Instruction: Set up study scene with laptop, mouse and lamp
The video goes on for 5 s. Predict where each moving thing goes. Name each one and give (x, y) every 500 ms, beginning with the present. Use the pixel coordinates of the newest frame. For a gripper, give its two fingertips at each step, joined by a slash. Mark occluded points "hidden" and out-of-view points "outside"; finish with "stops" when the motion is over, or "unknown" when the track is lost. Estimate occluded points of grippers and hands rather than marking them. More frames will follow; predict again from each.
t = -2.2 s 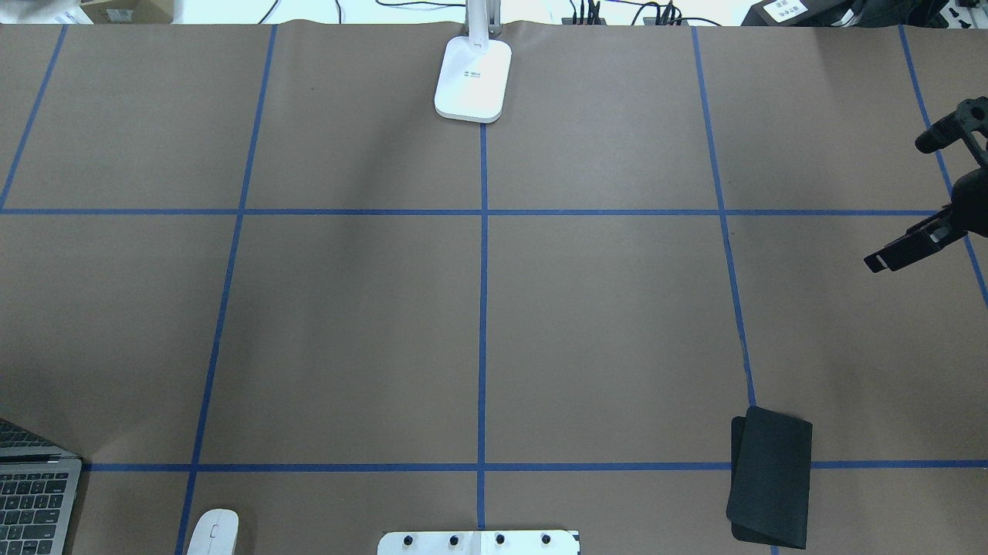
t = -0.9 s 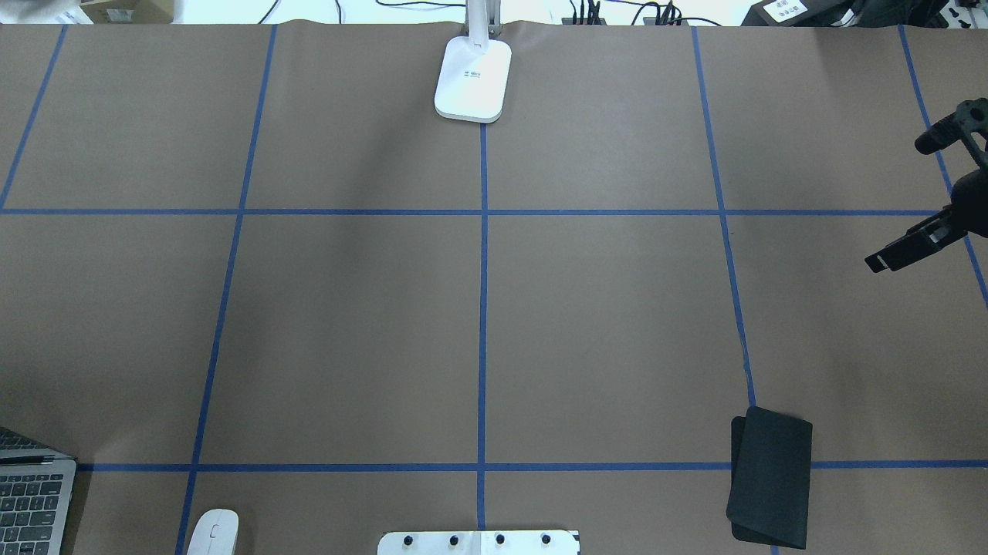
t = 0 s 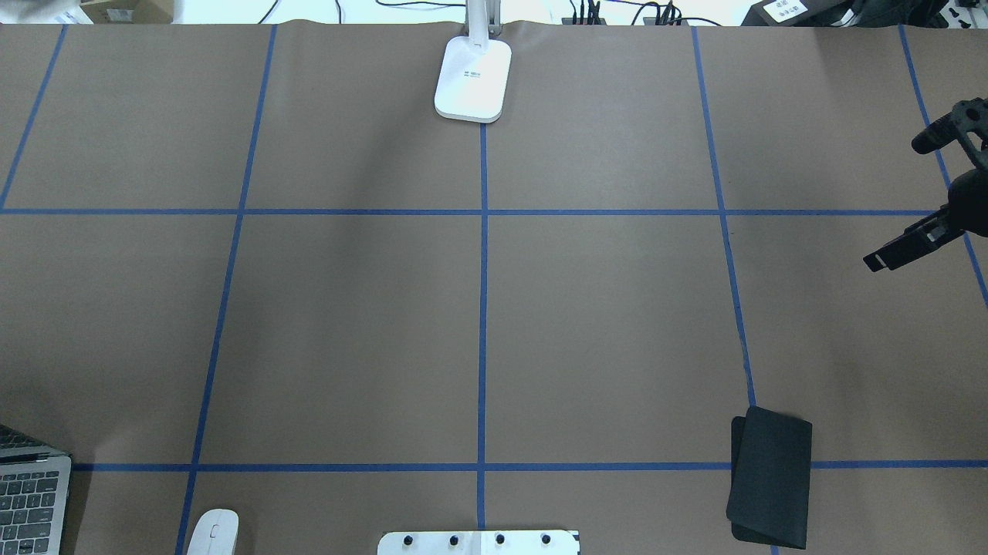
open grey laptop: (22, 496) (32, 472) (51, 415) (102, 330) (171, 256) (232, 250) (289, 244) (319, 223) (330, 216) stops
robot's left gripper: outside outside outside (25, 231)/(24, 234) (128, 142)/(127, 146) (226, 146)/(225, 150) (298, 137)/(298, 141) (324, 111)/(324, 114) (362, 123)/(361, 126) (372, 127)/(372, 130) (374, 130)/(373, 133)
robot's right gripper: (870, 264)/(916, 235) (870, 262)/(915, 233) (875, 254)/(922, 226) (888, 242)/(939, 217) (914, 232)/(968, 209) (926, 223)/(981, 203) (930, 218)/(985, 199) stops

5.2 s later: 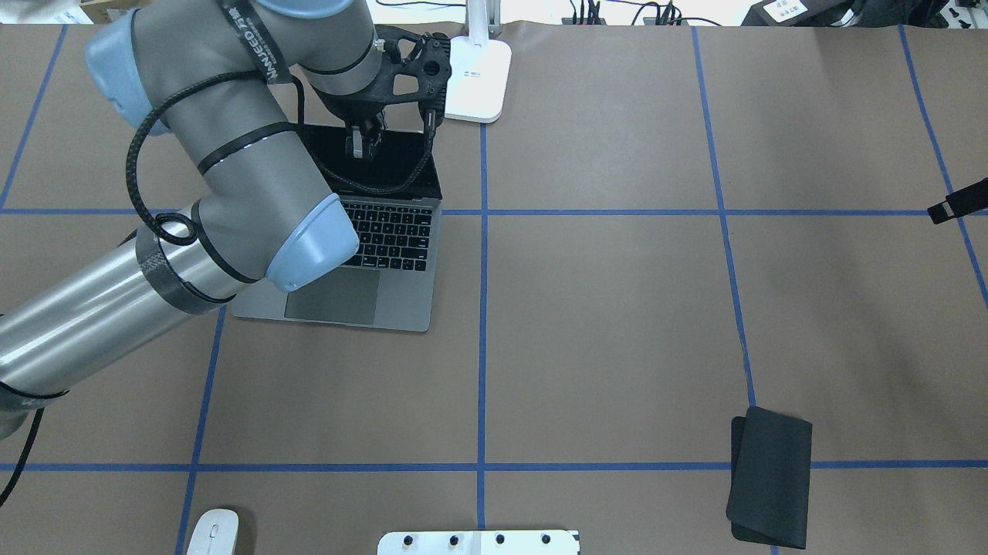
robot's left gripper: (377, 133)/(377, 137) (382, 129)/(380, 140) (369, 119)/(364, 162) (295, 171)/(302, 235) (175, 266)/(222, 314) (162, 348)/(229, 373) (183, 378)/(249, 402) (195, 382)/(261, 407) stops
robot's right gripper: (935, 216)/outside (935, 215)/outside (931, 222)/(985, 209) (863, 256)/(920, 257) (772, 330)/(835, 334) (773, 390)/(835, 392) (788, 416)/(850, 419) (778, 438)/(838, 439) (775, 459)/(835, 458) (776, 475)/(834, 472) (781, 479)/(827, 477)

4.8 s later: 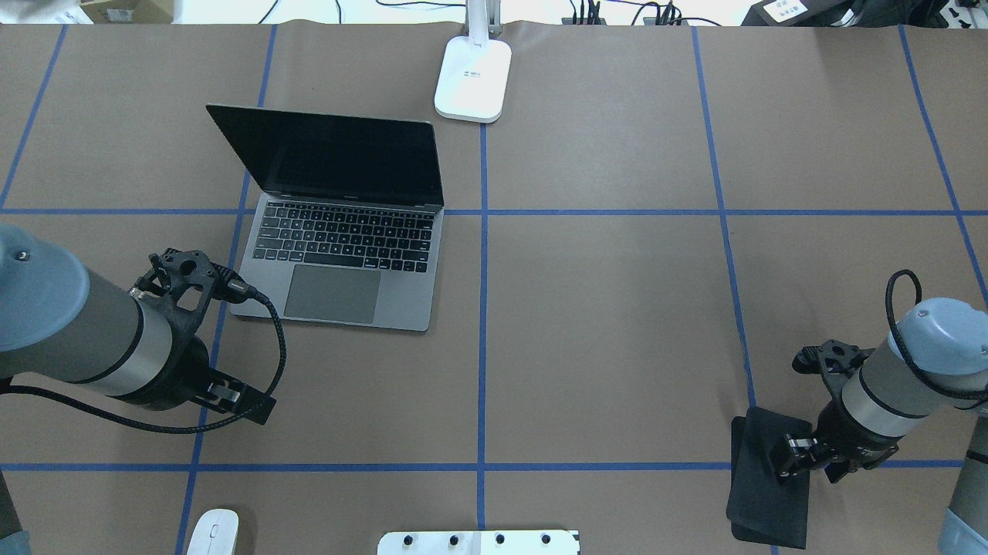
robot's right gripper: (780, 478)/(827, 476) (785, 478)/(826, 476) (793, 476)/(820, 475) (803, 476)/(812, 476) (804, 475)/(812, 474) (794, 469)/(830, 470) (794, 468)/(837, 469) (802, 469)/(823, 469) (806, 469)/(816, 469) (795, 444)/(826, 446) (780, 420)/(822, 423)

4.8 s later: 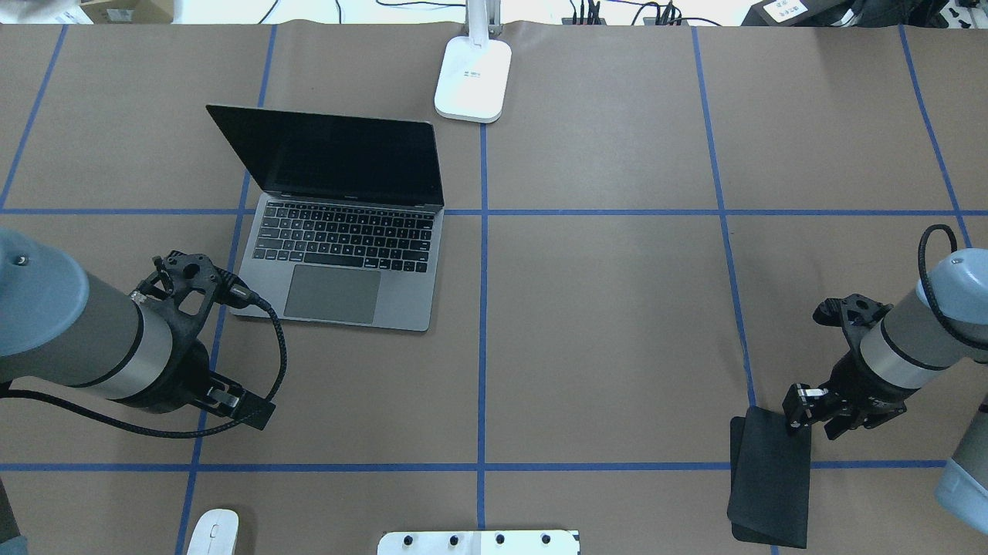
black mouse pad: (769, 478) (769, 478) (769, 478) (769, 478) (769, 478) (769, 478) (769, 478) (769, 478) (765, 478) (764, 473) (750, 423)
robot's right gripper: (785, 423)/(824, 426) (777, 419)/(819, 422) (779, 421)/(822, 425) (770, 417)/(810, 420) (774, 419)/(813, 423) (776, 424)/(815, 427) (775, 431)/(813, 434) (776, 436)/(808, 438) (788, 441)/(793, 441) (786, 434)/(787, 434) (772, 379)/(773, 379)

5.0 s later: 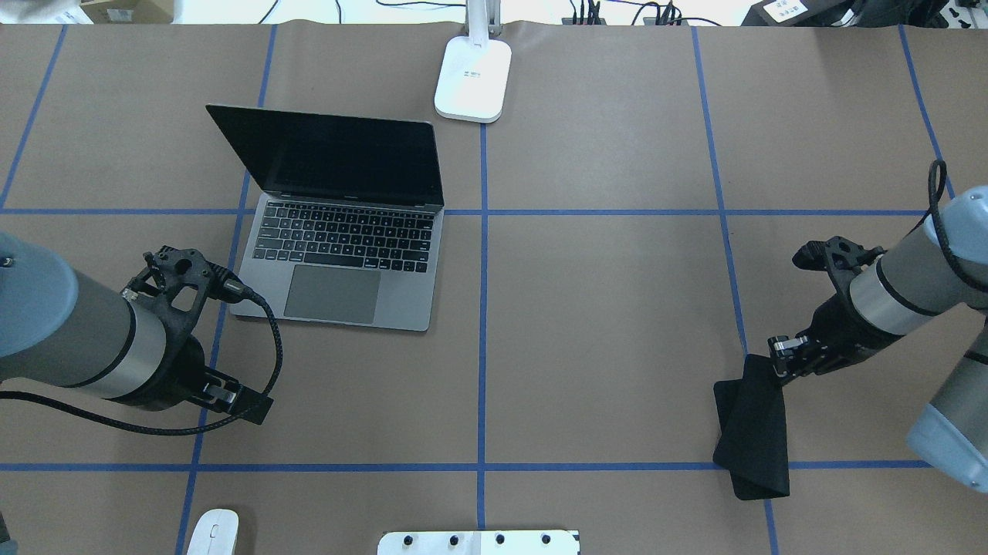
black mouse pad: (752, 427) (709, 340) (639, 284) (610, 233) (613, 215) (579, 213) (545, 211) (529, 210) stops
robot's left gripper: (196, 381)/(261, 409) (184, 398)/(257, 410) (188, 427)/(262, 428) (162, 438)/(233, 438) (174, 436)/(242, 436) (176, 436)/(244, 435) (175, 436)/(242, 436) (173, 439)/(241, 439) (168, 476)/(234, 479) (161, 522)/(227, 528) (170, 542)/(234, 548)
robot's right gripper: (773, 383)/(774, 383) (717, 293)/(719, 293) (630, 223)/(633, 222) (604, 151)/(607, 150) (610, 136)/(616, 135) (587, 141)/(637, 131) (567, 143)/(644, 128) (578, 149)/(652, 131) (614, 168)/(687, 146) (632, 173)/(702, 144) (635, 174)/(703, 144)

